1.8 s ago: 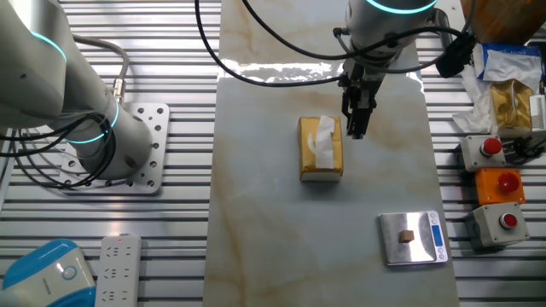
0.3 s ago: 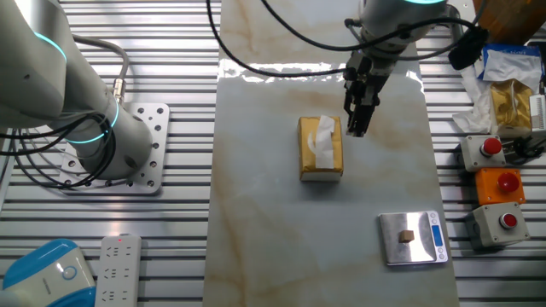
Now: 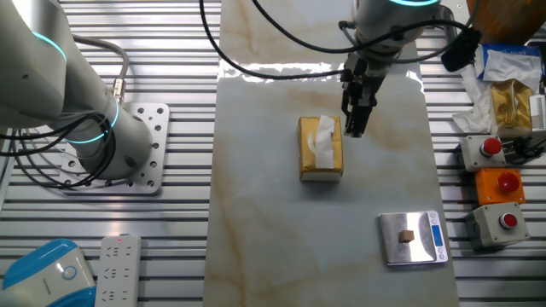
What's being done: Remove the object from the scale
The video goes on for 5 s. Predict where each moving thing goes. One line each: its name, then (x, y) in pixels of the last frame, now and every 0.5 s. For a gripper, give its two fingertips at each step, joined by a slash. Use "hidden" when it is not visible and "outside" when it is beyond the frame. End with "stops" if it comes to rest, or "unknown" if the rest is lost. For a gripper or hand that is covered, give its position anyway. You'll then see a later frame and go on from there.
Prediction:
gripper: (348, 88)/(350, 132) (350, 100)/(356, 145) (372, 147)/(383, 196) (391, 182)/(404, 231) (391, 198)/(402, 237) (391, 220)/(403, 258) (400, 218)/(412, 255) (406, 221)/(417, 259) (408, 219)/(418, 256) (409, 226)/(416, 250) (410, 229)/(414, 247)

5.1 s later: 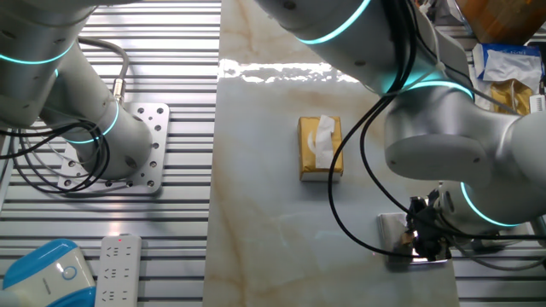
gripper: (410, 230)/(414, 246) (410, 233)/(413, 243) (414, 226)/(417, 236) (416, 223)/(418, 232) (414, 230)/(417, 240) stops

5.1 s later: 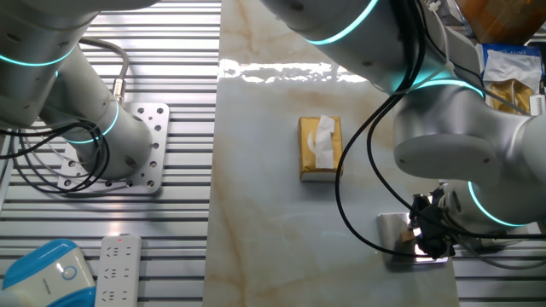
small brown wooden block: (407, 236) (407, 236) (409, 226) (409, 212) (401, 173) (392, 140) (384, 128) (384, 129) (384, 133) (384, 136) (384, 138)
gripper: (413, 228)/(416, 240) (413, 228)/(416, 240) (415, 221)/(417, 230) (415, 208)/(417, 216) (405, 166)/(406, 173) (395, 132)/(396, 139) (389, 124)/(389, 131) (389, 124)/(389, 130) (389, 124)/(389, 130) (389, 119)/(389, 135) (390, 106)/(392, 141)

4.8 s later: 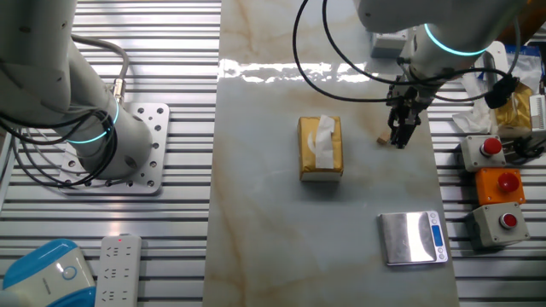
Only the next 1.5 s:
gripper: (390, 112)/(391, 139) (391, 100)/(395, 141) (387, 101)/(393, 137) (385, 108)/(391, 138)

